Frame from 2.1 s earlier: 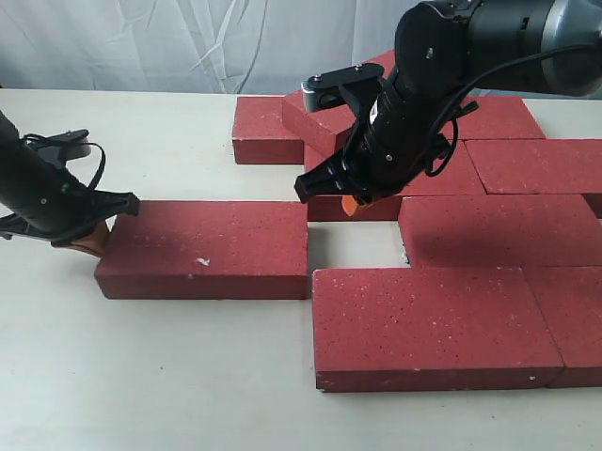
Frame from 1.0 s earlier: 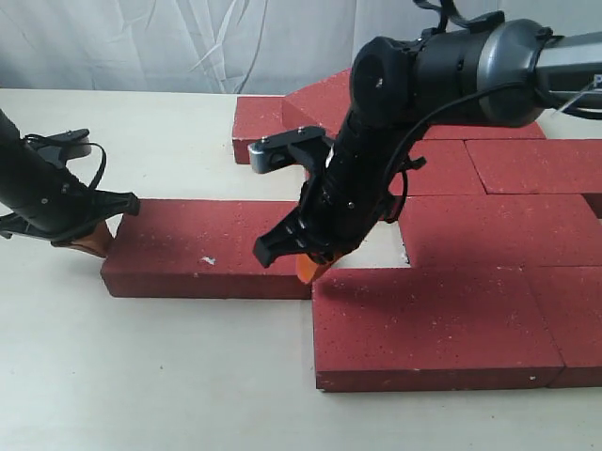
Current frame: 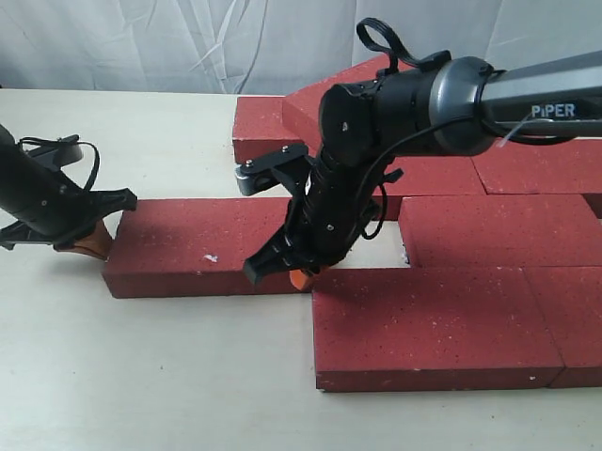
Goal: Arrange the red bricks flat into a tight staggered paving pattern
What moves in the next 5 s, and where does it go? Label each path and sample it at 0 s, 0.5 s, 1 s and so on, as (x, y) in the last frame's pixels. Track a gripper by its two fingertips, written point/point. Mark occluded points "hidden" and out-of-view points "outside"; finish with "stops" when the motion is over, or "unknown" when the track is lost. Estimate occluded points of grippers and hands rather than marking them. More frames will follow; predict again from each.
red brick with white chip: (215, 244) (214, 244) (213, 244) (213, 244) (216, 242) (216, 240) (217, 241) (224, 242) (245, 242) (278, 242) (310, 242)
robot's left gripper: (115, 257)/(116, 257) (110, 255)/(110, 255) (99, 252)/(100, 251) (114, 258)/(114, 258) (120, 254)/(121, 254) (125, 252)/(126, 252) (95, 253)/(95, 253) (121, 256)/(121, 256) (140, 259)/(140, 259) (180, 264)/(180, 264) (220, 255)/(220, 255)
robot's right gripper: (295, 284)/(295, 284) (293, 255)/(293, 255) (297, 267)/(297, 267) (288, 292)/(288, 292) (297, 279)/(297, 279) (361, 184)/(361, 184) (319, 222)/(319, 222) (321, 239)/(321, 239) (356, 197)/(356, 197) (364, 193)/(364, 193) (364, 193)/(364, 193)

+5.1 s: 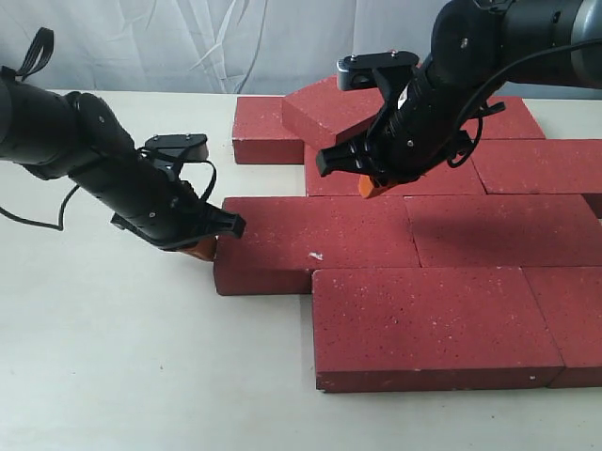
robot's left gripper: (221, 256)/(221, 256) (209, 265)/(209, 265) (180, 258)/(180, 258) (126, 158)/(126, 158) (90, 84)/(91, 84) (85, 86)/(85, 86) (84, 89)/(85, 89) (86, 73)/(86, 73) (128, 91)/(129, 90) (182, 108)/(183, 108) (237, 104)/(237, 104)
robot's right gripper: (364, 192)/(364, 192) (364, 192)/(364, 192) (365, 192)/(365, 192) (361, 188)/(361, 188) (360, 187)/(360, 187) (355, 175)/(355, 175) (355, 180)/(355, 180) (367, 167)/(367, 167) (451, 94)/(451, 94) (443, 66)/(443, 66) (447, 54)/(447, 54)

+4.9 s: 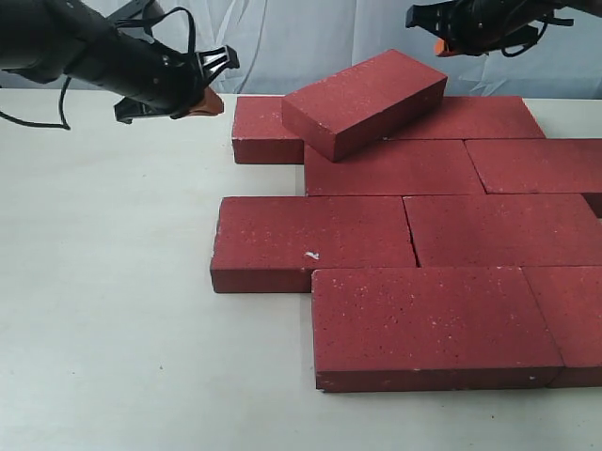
plain red brick: (363, 103) (363, 103) (363, 103) (352, 104) (337, 104) (330, 105) (322, 105) (264, 108) (190, 129) (151, 150) (140, 162)
robot's left gripper: (224, 106)/(225, 106) (273, 111)/(274, 110) (278, 111)/(278, 111) (281, 114)/(281, 113) (256, 114)/(256, 114) (264, 130)/(265, 130) (241, 114)/(241, 114) (172, 110)/(172, 110) (94, 140)/(95, 140) (45, 159)/(45, 159) (43, 155)/(43, 155)
robot's right gripper: (441, 53)/(441, 53) (455, 60)/(455, 60) (445, 67)/(445, 67) (426, 87)/(426, 87) (428, 84)/(428, 84) (409, 88)/(409, 88) (402, 98)/(402, 98) (354, 86)/(354, 86) (283, 110)/(283, 110) (235, 144)/(235, 144) (227, 161)/(227, 161)

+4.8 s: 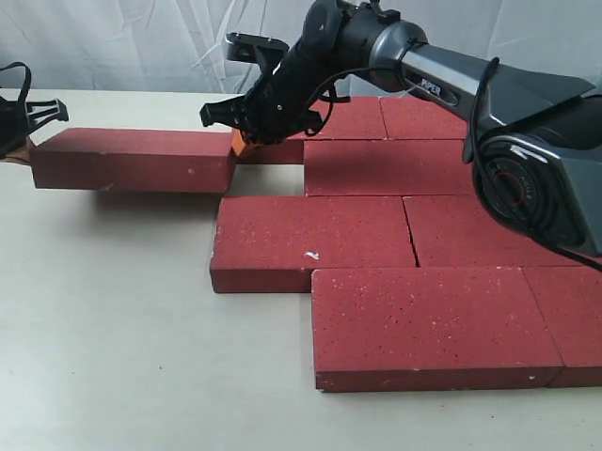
plain red brick: (139, 160) (141, 166) (144, 173) (154, 175) (168, 175) (193, 175) (215, 176) stops
robot's left gripper: (43, 157)/(43, 157) (49, 173)/(50, 173) (31, 183)/(32, 183) (17, 177)/(18, 177) (72, 186)/(72, 186) (105, 188)/(106, 188) (137, 188)/(137, 188) (106, 169)/(107, 169) (47, 148)/(47, 148) outside outside
robot's right gripper: (229, 153)/(229, 153) (226, 165)/(226, 165) (243, 176)/(243, 176) (255, 176)/(255, 176) (257, 159)/(257, 159) (257, 157)/(257, 157) (259, 156)/(259, 156) (269, 152)/(269, 152) (289, 136)/(289, 136) (324, 154)/(324, 154) (418, 209)/(418, 209)

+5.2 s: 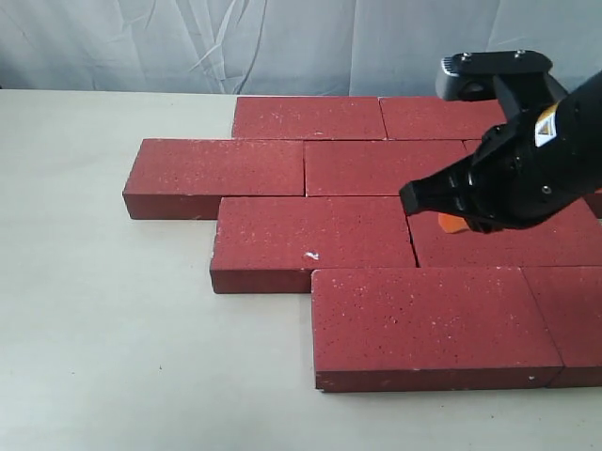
robot's right gripper: (448, 225)/(448, 225) (483, 203)/(483, 203) (498, 195)/(498, 195) (495, 189)/(495, 189) (497, 186)/(497, 186) (529, 152)/(529, 152) outside outside outside stops

